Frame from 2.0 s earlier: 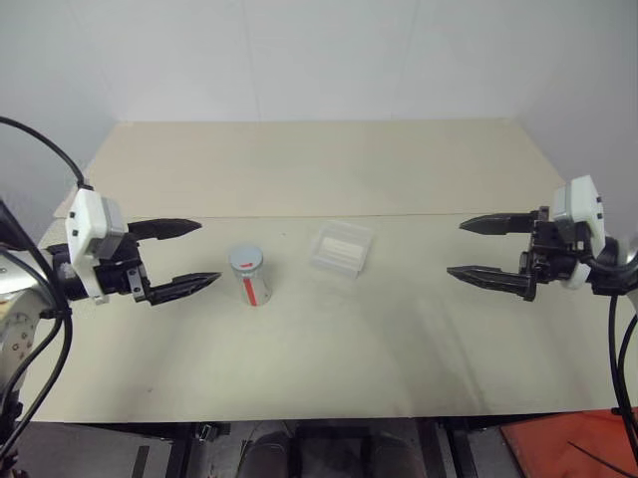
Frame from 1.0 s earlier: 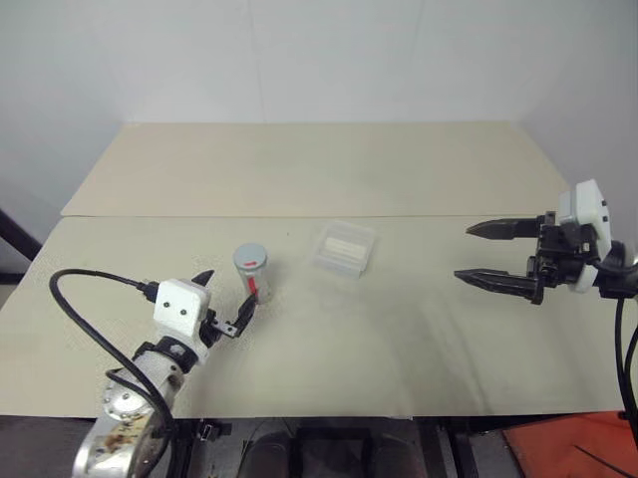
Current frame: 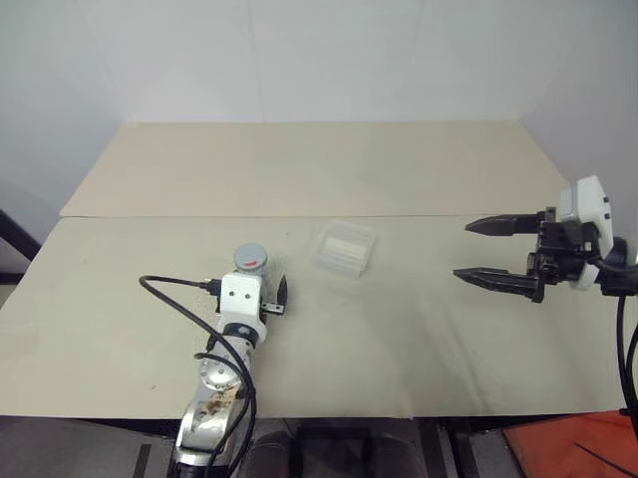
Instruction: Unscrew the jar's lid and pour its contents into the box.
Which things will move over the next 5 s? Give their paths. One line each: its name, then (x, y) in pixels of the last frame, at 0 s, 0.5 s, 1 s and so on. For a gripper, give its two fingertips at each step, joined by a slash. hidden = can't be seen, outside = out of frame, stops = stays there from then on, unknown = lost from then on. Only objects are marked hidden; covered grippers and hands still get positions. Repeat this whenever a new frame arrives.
silver jar with red stripe: (252, 278) (252, 278) (258, 259) (260, 237) (291, 238) (309, 240) (312, 249) (307, 259) (291, 240) (301, 239) (298, 241)
grey lid with red mark: (248, 258) (248, 258) (254, 234) (253, 206) (287, 206) (307, 208) (309, 220) (306, 234) (289, 214) (299, 212) (296, 215)
left gripper: (235, 269)/(284, 275) (231, 263)/(279, 265) (249, 243)/(278, 253) (261, 220)/(282, 239) (296, 221)/(311, 243) (318, 223)/(329, 249) (320, 235)/(329, 265) (319, 244)/(323, 279) (300, 222)/(308, 252) (310, 223)/(320, 250) (307, 226)/(317, 253)
right gripper: (465, 228)/(453, 272) (466, 229)/(455, 275) (419, 203)/(405, 248) (361, 171)/(345, 215) (325, 176)/(304, 216) (301, 184)/(282, 221) (290, 202)/(294, 241) (285, 215)/(305, 258) (325, 181)/(319, 228) (291, 179)/(274, 223) (300, 183)/(282, 224)

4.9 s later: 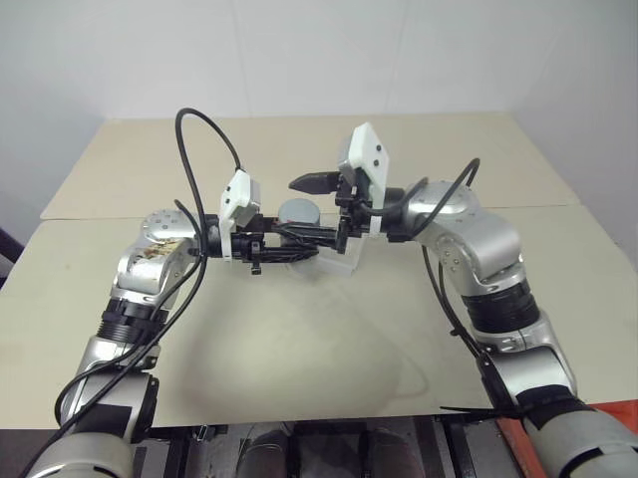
silver jar with red stripe: (301, 241) (288, 243) (288, 240) (291, 237) (290, 236) (295, 235) (295, 235) (291, 236) (293, 237) stops
grey lid with red mark: (299, 214) (285, 217) (285, 213) (288, 208) (287, 208) (293, 206) (293, 206) (288, 208) (290, 210) stops
left gripper: (309, 225)/(319, 252) (297, 228)/(307, 255) (297, 224)/(307, 251) (300, 220)/(310, 245) (299, 220)/(309, 245) (305, 220)/(315, 246) (305, 220)/(315, 245) (300, 220)/(310, 246) (302, 221)/(312, 247) stops
right gripper: (288, 185)/(271, 228) (345, 174)/(326, 210) (334, 177)/(316, 214) (305, 182)/(289, 223) (309, 179)/(292, 218) (292, 176)/(275, 219) (290, 181)/(272, 221) (326, 177)/(307, 213) (320, 181)/(304, 224) (293, 190)/(277, 233) (288, 191)/(273, 228)

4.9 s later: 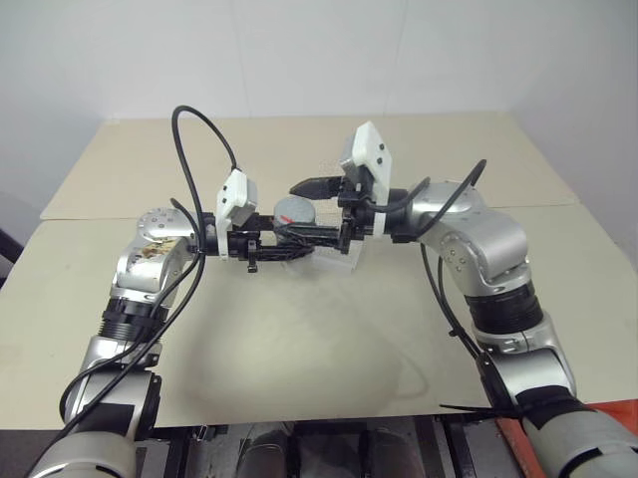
silver jar with red stripe: (297, 239) (293, 238) (279, 243) (284, 223) (303, 171) (336, 174) (335, 179) (310, 167) (297, 166) (323, 178) (350, 182)
grey lid with red mark: (294, 212) (291, 209) (413, 202) (423, 267) (429, 268) stops
left gripper: (306, 223)/(315, 250) (302, 222)/(311, 249) (286, 228)/(297, 252) (286, 207)/(303, 230) (305, 163)/(323, 170) (341, 171)/(357, 175) (337, 173)/(353, 175) (303, 160)/(324, 165) (285, 150)/(310, 165) (319, 164)/(340, 177) (353, 177)/(370, 184)
right gripper: (289, 191)/(274, 230) (282, 190)/(269, 221) (413, 187)/(391, 207) (419, 252)/(395, 266) (410, 222)/(387, 248) (406, 208)/(383, 239) (407, 205)/(385, 236) (407, 204)/(384, 235) (405, 208)/(381, 237) (403, 206)/(379, 236) (405, 199)/(380, 229)

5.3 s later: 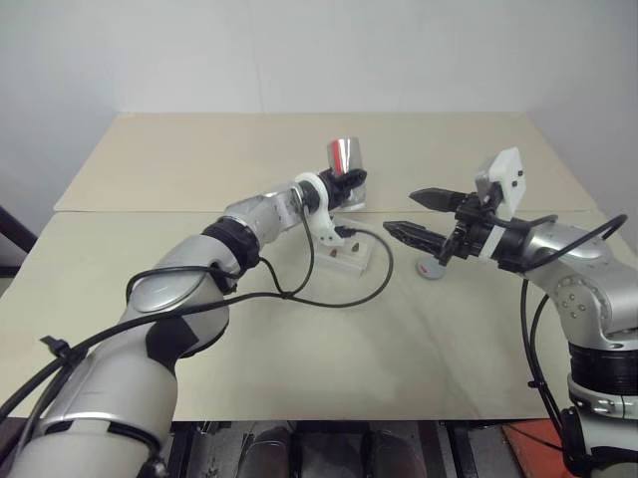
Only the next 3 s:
silver jar with red stripe: (347, 174) (311, 190) (279, 221) (280, 231) stops
left gripper: (350, 170)/(367, 174) (308, 181)/(328, 187) (268, 207)/(295, 219) (259, 216)/(298, 231) (246, 232)/(287, 249) (228, 234)/(258, 270) (217, 235)/(232, 283)
right gripper: (409, 195)/(383, 224) (408, 194)/(383, 222) (407, 197)/(382, 226) (406, 205)/(381, 233) (407, 211)/(383, 240) (424, 233)/(403, 265) (461, 235)/(442, 271)

